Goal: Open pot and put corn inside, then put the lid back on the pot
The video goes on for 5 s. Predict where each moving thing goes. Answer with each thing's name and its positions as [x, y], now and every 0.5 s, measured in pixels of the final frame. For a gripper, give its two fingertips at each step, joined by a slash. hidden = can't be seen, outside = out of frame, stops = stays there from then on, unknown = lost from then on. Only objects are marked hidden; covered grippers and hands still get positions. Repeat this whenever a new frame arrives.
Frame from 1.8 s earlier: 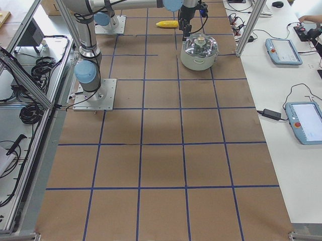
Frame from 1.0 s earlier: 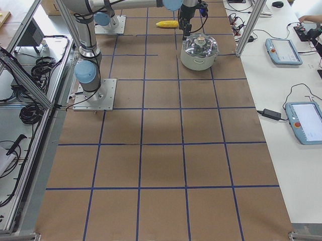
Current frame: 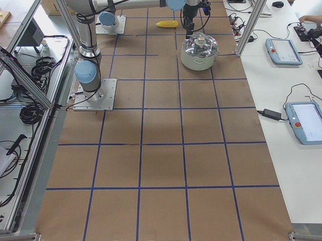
glass pot lid: [200, 45] [200, 45] [200, 45] [200, 45] [201, 43] [202, 40] [203, 48] [205, 62] [199, 72] [194, 80] [193, 81]
yellow corn cob: [168, 24] [168, 24] [168, 24] [168, 24] [168, 24] [168, 24] [170, 19] [174, 11] hidden hidden hidden
robot's left gripper: [185, 5]/[185, 9] [180, 14]/[181, 19] [176, 20]/[176, 25] [172, 21]/[173, 26] [172, 22]/[173, 28] [173, 23]/[173, 27] [175, 21]/[175, 23] [179, 12]/[180, 13] [188, 19]/[189, 20] [198, 33]/[199, 35] [202, 39]/[203, 41]
robot's right gripper: [185, 29]/[187, 39] [196, 29]/[198, 38] [200, 33]/[201, 42] [200, 36]/[200, 44] [200, 38]/[200, 44] [202, 34]/[202, 39] [204, 38]/[206, 43] [204, 55]/[207, 61] [196, 69]/[198, 75] [193, 74]/[195, 80] [192, 74]/[194, 80]

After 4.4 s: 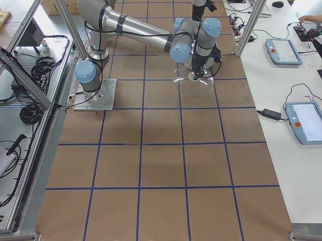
glass pot lid: [194, 80] [193, 80] [193, 81] [193, 81] [196, 73] [199, 64] [200, 57] [200, 51] [200, 45] stops
robot's left gripper: [196, 31]/[197, 33] [201, 38]/[203, 40] [203, 40]/[204, 42] [203, 38]/[207, 43] [203, 34]/[208, 41] [199, 20]/[202, 26] [185, 3]/[186, 9] outside/[179, 0] outside outside outside
robot's right gripper: [193, 73]/[195, 79] [192, 74]/[195, 80] [193, 74]/[194, 80] [193, 74]/[194, 80] [194, 72]/[196, 78] [198, 60]/[200, 66] [202, 46]/[204, 51] [204, 38]/[204, 43] [201, 37]/[201, 42] stops

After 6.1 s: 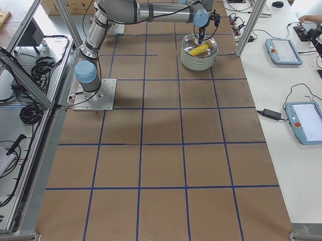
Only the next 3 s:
robot's right gripper: [200, 39]/[200, 43] [200, 39]/[200, 44] [201, 39]/[201, 44] [201, 36]/[201, 44] [197, 32]/[199, 41] [184, 34]/[187, 44] [178, 33]/[181, 44]

